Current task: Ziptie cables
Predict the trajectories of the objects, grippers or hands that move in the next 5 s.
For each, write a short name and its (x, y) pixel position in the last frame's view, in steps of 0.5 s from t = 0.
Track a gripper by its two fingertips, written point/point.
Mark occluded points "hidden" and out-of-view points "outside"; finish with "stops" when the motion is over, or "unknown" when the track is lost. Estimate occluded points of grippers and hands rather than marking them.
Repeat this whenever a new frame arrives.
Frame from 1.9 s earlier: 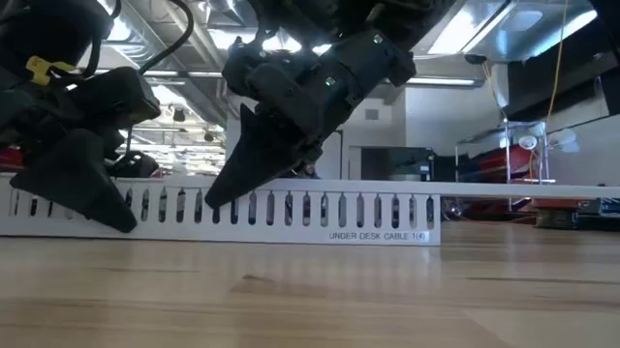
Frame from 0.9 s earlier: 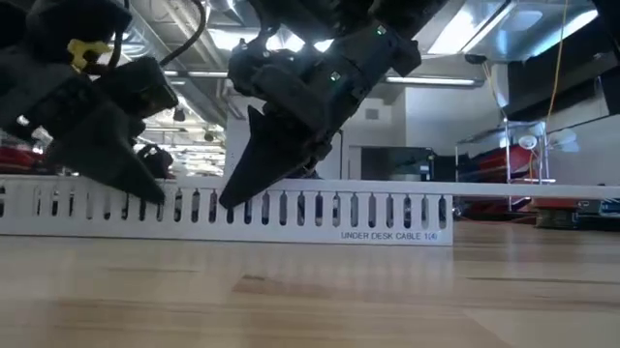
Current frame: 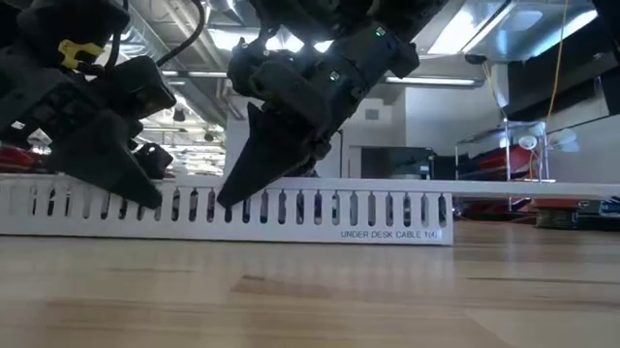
white slotted cable duct: (201, 209) (201, 208) (199, 207) (196, 207) (204, 208) (207, 210) (206, 209) (207, 208) (220, 207) (239, 210) (244, 211)
left gripper: (158, 207)/(170, 200) (161, 191)/(173, 194) (172, 205)/(184, 200) (184, 220)/(194, 207) (162, 195)/(178, 190) (121, 179)/(147, 182) (118, 196)/(142, 195) (126, 207)/(145, 202) (139, 212)/(154, 203) (167, 217)/(176, 204) (163, 193)/(186, 190)
right gripper: (221, 206)/(232, 197) (219, 205)/(231, 196) (207, 203)/(220, 195) (196, 201)/(210, 194) (204, 204)/(217, 196) (208, 206)/(222, 197) (206, 205)/(219, 197) (197, 203)/(211, 194) (182, 201)/(198, 193) (184, 204)/(199, 196) (193, 206)/(207, 197)

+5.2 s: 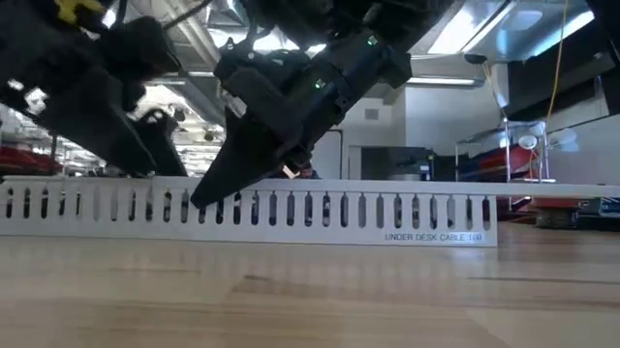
white slotted cable duct: (242, 211) (244, 211) (244, 211) (252, 210) (256, 210) (258, 211) (259, 212) (259, 211) (284, 209) (280, 200) (286, 204)
long white duct cover: (410, 188) (411, 188) (412, 188) (408, 187) (407, 187) (407, 187) (407, 187) (407, 188) (406, 182) (397, 178) (400, 183)
left gripper: (151, 175)/(185, 181) (126, 195)/(154, 187) (138, 206)/(159, 195) (146, 206)/(166, 194) (138, 201)/(169, 189) (123, 193)/(158, 186) (109, 185)/(147, 182) (112, 195)/(145, 186) (133, 202)/(161, 191) (123, 173)/(160, 168) (117, 180)/(155, 173)
right gripper: (195, 206)/(209, 197) (197, 206)/(211, 197) (199, 206)/(213, 197) (188, 204)/(203, 195) (188, 204)/(203, 195) (189, 205)/(204, 196) (191, 206)/(205, 197) (190, 206)/(205, 197) (185, 204)/(201, 195) (180, 188)/(196, 180) (187, 195)/(202, 188)

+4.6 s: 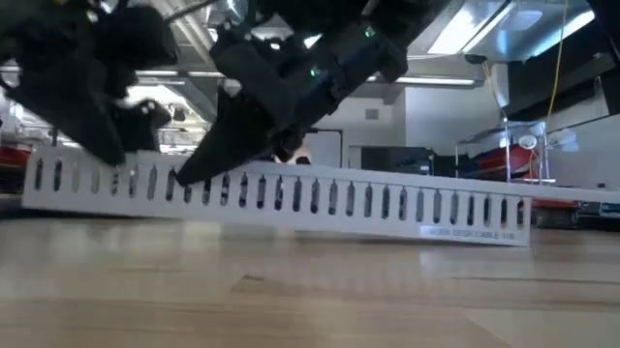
white slotted cable duct: (277, 197) (289, 206) (299, 211) (307, 210) (305, 202) (306, 206) (314, 212) (315, 212) (318, 212) (314, 212) (311, 212)
long white duct cover: (394, 178) (401, 184) (405, 186) (404, 184) (398, 180) (398, 184) (403, 188) stops
bundle of coloured cables: (306, 208) (310, 215) (312, 219) (312, 218) (311, 211) (312, 215) (314, 220) stops
left gripper: (119, 165)/(159, 162) (116, 184)/(153, 176) (121, 196)/(153, 186) (137, 199)/(161, 190) (132, 177)/(162, 173) (120, 146)/(153, 160) (97, 160)/(136, 170) (100, 177)/(132, 177) (124, 181)/(139, 178) (151, 177)/(158, 175) (144, 178)/(151, 175)
right gripper: (179, 184)/(195, 177) (189, 198)/(204, 190) (192, 206)/(206, 197) (184, 204)/(200, 195) (178, 191)/(194, 183) (181, 197)/(197, 189) (187, 208)/(202, 198) stops

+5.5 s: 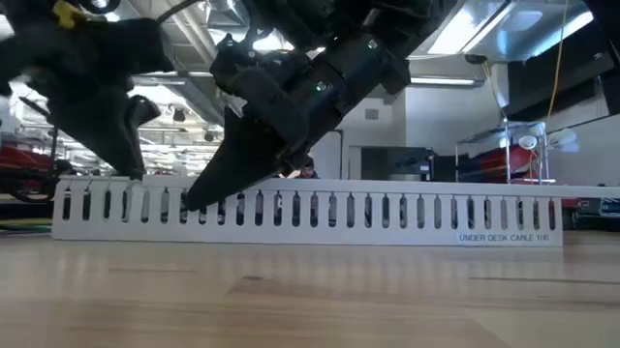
white slotted cable duct: (308, 212) (308, 212) (307, 212) (307, 212) (307, 212) (307, 212) (307, 212) (318, 211) (344, 211) stops
long white duct cover: (401, 188) (401, 188) (401, 188) (401, 188) (401, 188) (401, 188) (401, 188) (401, 186) (399, 184) (389, 184) (387, 185)
left gripper: (137, 180)/(144, 176) (120, 177)/(127, 175) (104, 175)/(109, 174) (102, 170)/(108, 169) (127, 167)/(135, 163) (120, 171)/(142, 170) (89, 186)/(128, 184) (108, 203)/(136, 189) (124, 203)/(151, 189) (114, 155)/(151, 169) (94, 181)/(132, 176)
right gripper: (187, 208)/(202, 198) (187, 208)/(202, 198) (187, 208)/(202, 198) (187, 208)/(202, 198) (187, 208)/(202, 198) (187, 208)/(202, 198) (188, 208)/(203, 198) (184, 207)/(200, 198) (175, 204)/(192, 195) stops

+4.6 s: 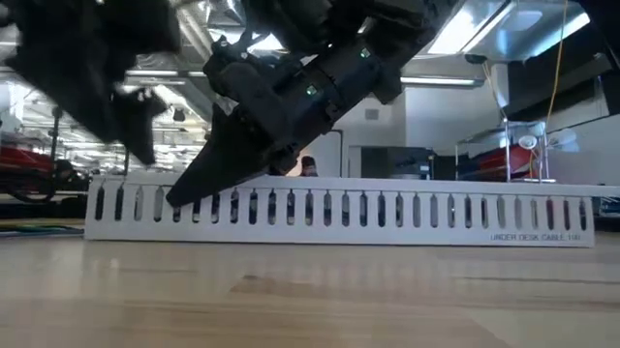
white slotted cable duct: (339, 211) (341, 211) (342, 209) (344, 207) (356, 207) (363, 209) (358, 210) (353, 211) (339, 212) (310, 212) (282, 212)
long white duct cover: (387, 185) (387, 185) (385, 182) (382, 179) (376, 179) (363, 181) (357, 183) (351, 185) (337, 185) (309, 185) (281, 184)
bundle of coloured cables: (318, 219) (318, 219) (318, 218) (319, 216) (322, 216) (324, 218) (322, 219) (321, 220) (313, 220) (296, 220) (280, 220)
left gripper: (110, 143)/(150, 164) (90, 190)/(127, 179) (103, 204)/(132, 190) (116, 214)/(138, 198) (128, 211)/(147, 199) (136, 208)/(153, 198) (122, 199)/(144, 191) (108, 191)/(134, 185) (92, 183)/(122, 180) (71, 176)/(107, 177) (51, 170)/(91, 175)
right gripper: (170, 204)/(187, 195) (172, 205)/(189, 196) (165, 202)/(182, 194) (158, 199)/(176, 191) (151, 198)/(170, 190) (171, 199)/(188, 191) (323, 191)/(329, 184) (475, 184)/(470, 178) (563, 188)/(552, 181) (557, 209)/(545, 200) (551, 230)/(539, 218)

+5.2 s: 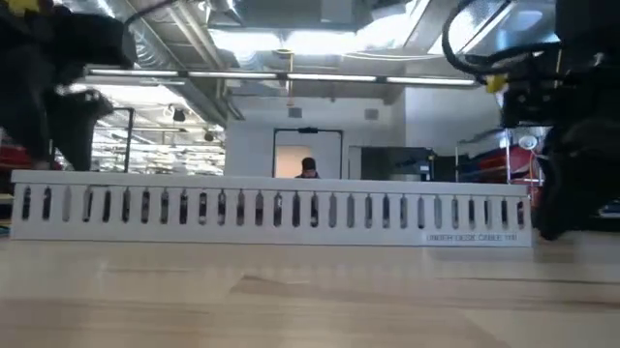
white slotted cable duct: (271, 212) (277, 212) (275, 212) (278, 212) (284, 212) (288, 212) (291, 211) (295, 210) stops
long white duct cover: (269, 184) (275, 184) (275, 184) (280, 184) (286, 185) (289, 185) (292, 185) (296, 187) stops
bundle of coloured cables: (273, 220) (277, 220) (276, 220) (277, 220) (280, 220) (283, 220) (284, 220) stops
left gripper: (43, 167)/(84, 174) (26, 190)/(70, 184) (26, 196)/(71, 185) (63, 174)/(99, 172) (109, 146)/(132, 156) (111, 163)/(124, 167) (118, 167)/(125, 165) (150, 133)/(157, 134) (167, 87)/(191, 87) (164, 70)/(201, 67) (152, 77)/(192, 72)
right gripper: (548, 239)/(536, 225) (539, 239)/(529, 226) (531, 238)/(522, 225) (490, 203)/(483, 194) (441, 160)/(436, 156) (449, 171)/(441, 167) (450, 172)/(441, 169) (419, 142)/(413, 139) (422, 109)/(392, 106) (449, 96)/(401, 88) (478, 97)/(429, 82)

